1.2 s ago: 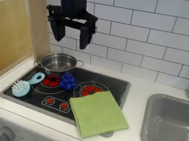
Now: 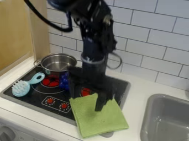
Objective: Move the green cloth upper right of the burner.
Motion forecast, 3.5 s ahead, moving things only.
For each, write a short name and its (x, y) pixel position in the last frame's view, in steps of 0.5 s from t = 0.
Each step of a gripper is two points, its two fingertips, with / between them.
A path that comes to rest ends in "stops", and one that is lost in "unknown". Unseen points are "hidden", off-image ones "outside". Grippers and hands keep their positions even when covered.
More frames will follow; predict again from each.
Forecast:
green cloth: (98, 114) (102, 111) (106, 109) (114, 102) (125, 92) (128, 88) (126, 88) (125, 88)
black robot gripper: (73, 99)/(98, 111) (78, 102)/(102, 114) (84, 105)/(106, 117) (93, 100)/(113, 111) (105, 89)/(124, 100) (107, 81)/(126, 91) (103, 74)/(122, 84) (99, 69)/(119, 78)

